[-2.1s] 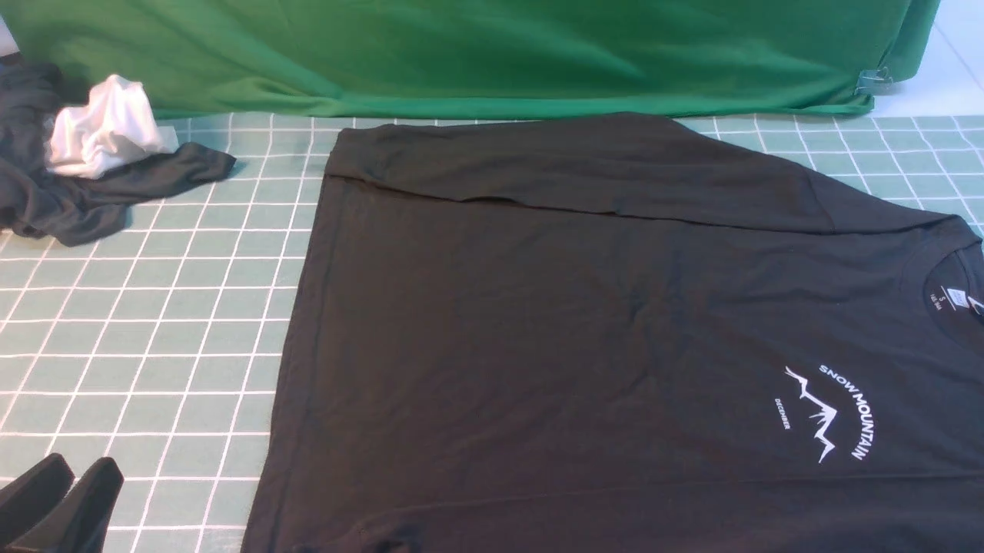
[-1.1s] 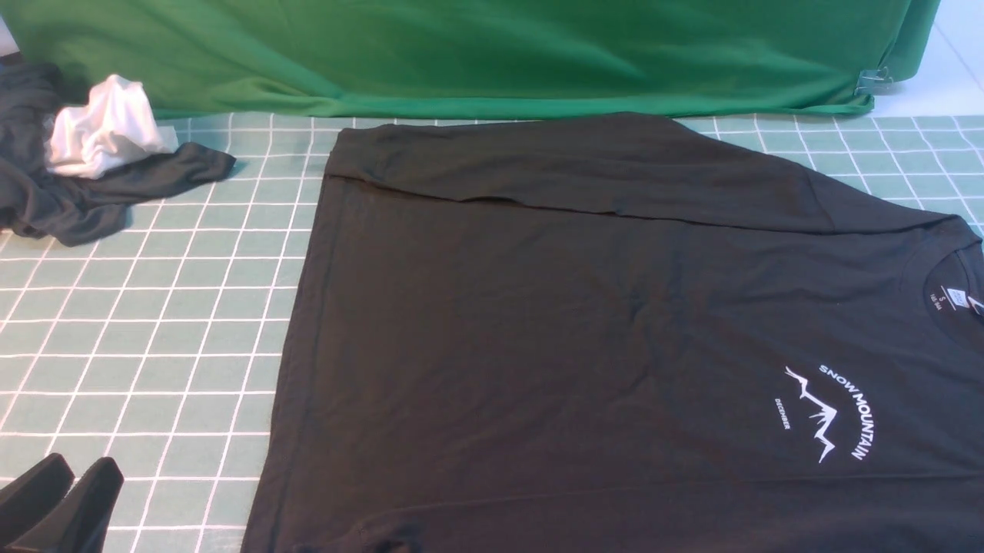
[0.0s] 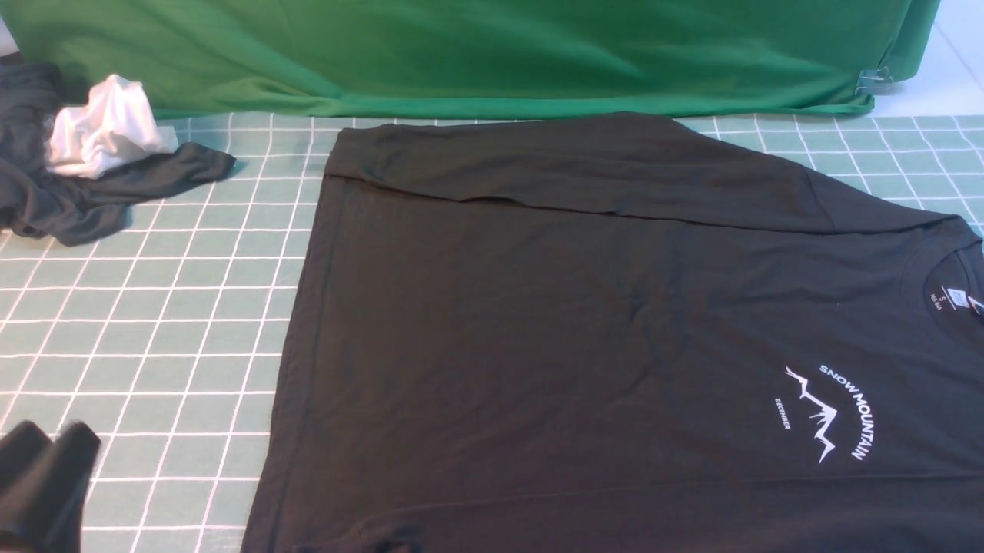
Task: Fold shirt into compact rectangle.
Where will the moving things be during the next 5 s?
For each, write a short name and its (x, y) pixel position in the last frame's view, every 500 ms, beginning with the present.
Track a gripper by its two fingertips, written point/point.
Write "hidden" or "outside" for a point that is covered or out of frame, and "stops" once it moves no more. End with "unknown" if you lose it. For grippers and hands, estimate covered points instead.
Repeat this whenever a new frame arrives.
robot's left gripper: (41, 439)/(80, 440) (50, 423)/(22, 400) outside (249, 501)/(250, 501) outside outside outside outside (337, 505)/(339, 505) (311, 225)/(313, 225) (322, 266)/(327, 265)

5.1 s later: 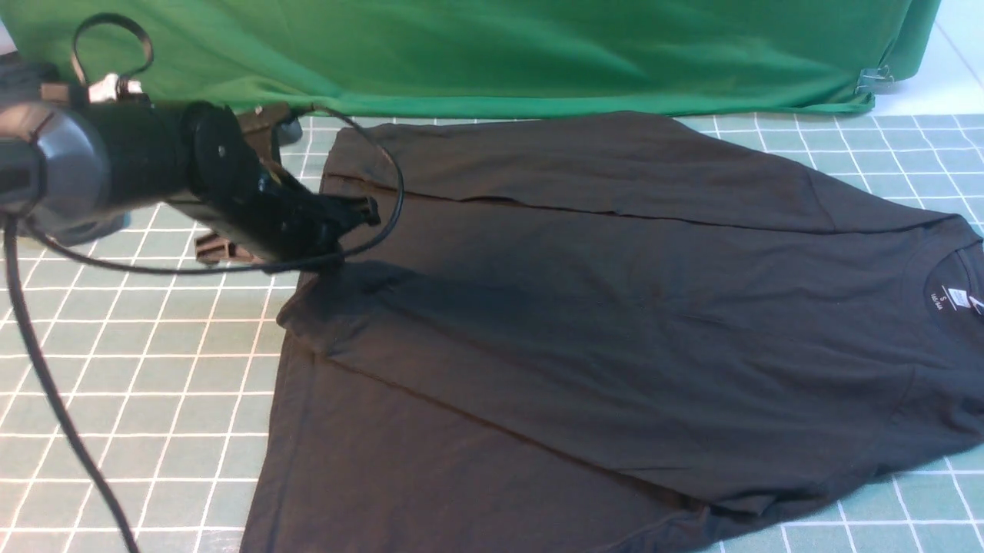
robot's left gripper: (323, 260)/(334, 257) (334, 115)/(365, 91) (389, 190)/(409, 168) (381, 185)/(398, 162) (377, 185)/(392, 162) (377, 171)/(378, 169) (385, 87)/(386, 86) (387, 182)/(388, 181) (410, 211)/(431, 184) (422, 208)/(442, 171) (431, 193)/(439, 159)

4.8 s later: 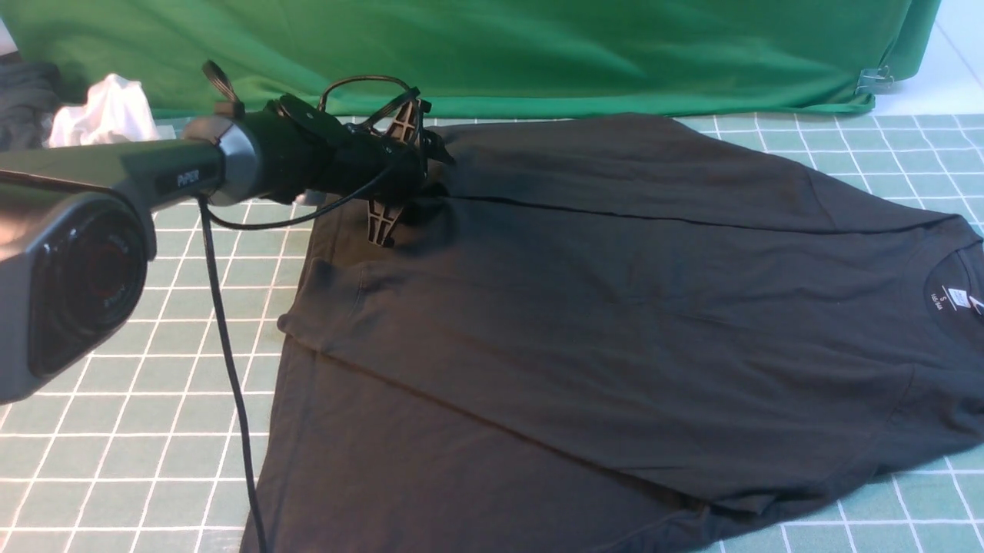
robot's left gripper: (437, 200)/(447, 164) (424, 184)/(430, 152) (411, 176)/(414, 155) (405, 116)/(406, 115) (415, 61)/(417, 60) (405, 142)/(418, 134) (429, 148)/(461, 135) (402, 142)/(435, 136) (417, 157)/(448, 148) (415, 164)/(443, 155) (419, 145)/(420, 145)

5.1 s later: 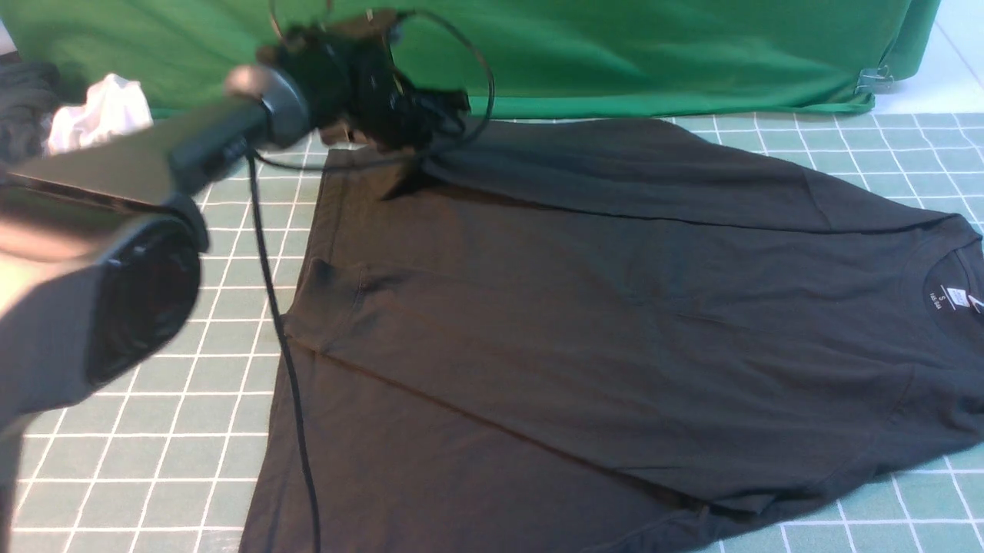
robot's left gripper: (416, 133)/(417, 132) (380, 151)/(382, 150) (372, 276)/(374, 276) (369, 301)/(382, 301) (400, 288)/(441, 284) (395, 264)/(396, 265) (367, 289)/(369, 289) (313, 286)/(362, 302) (296, 293)/(324, 293) (417, 318)/(425, 317) (303, 254)/(366, 259)

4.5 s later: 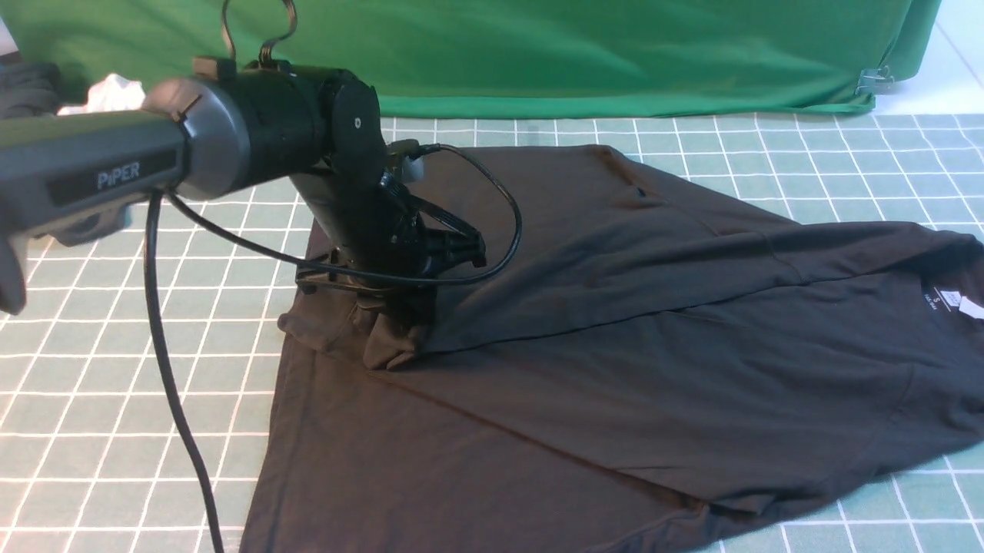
robot's left gripper: (416, 318)/(427, 316) (296, 249)/(360, 255) (323, 301)/(349, 298) (356, 290)/(373, 287) (343, 312)/(381, 305) (357, 282)/(369, 281) (327, 301)/(330, 301) (282, 303)/(284, 303) (238, 260)/(263, 266) (281, 322)/(338, 325) (312, 326)/(336, 330)

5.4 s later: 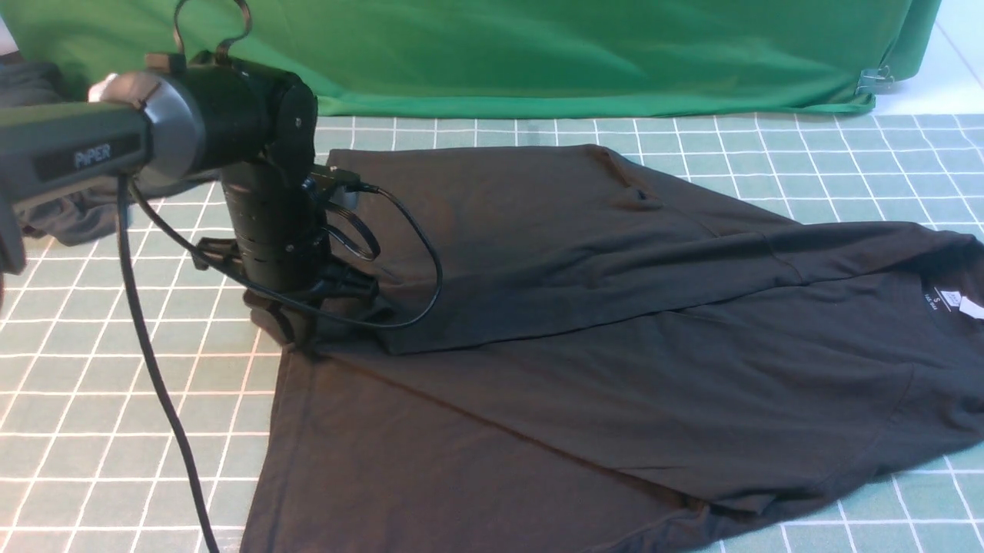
black long-sleeve shirt: (595, 359) (592, 359) (590, 359) (590, 359) (590, 359) (589, 360) (587, 361) (587, 361) (587, 361) (590, 373) (597, 404)
robot's left gripper: (299, 336)/(300, 336) (248, 355)/(250, 355) (213, 324)/(252, 335) outside outside outside (206, 548)/(209, 548) (206, 545)/(208, 545) (204, 543)/(206, 543) outside outside
robot's right gripper: outside outside outside outside outside (976, 367)/outside (772, 525)/(800, 469) (727, 547)/(737, 483) (720, 519)/(730, 458) (744, 510)/(745, 502) outside

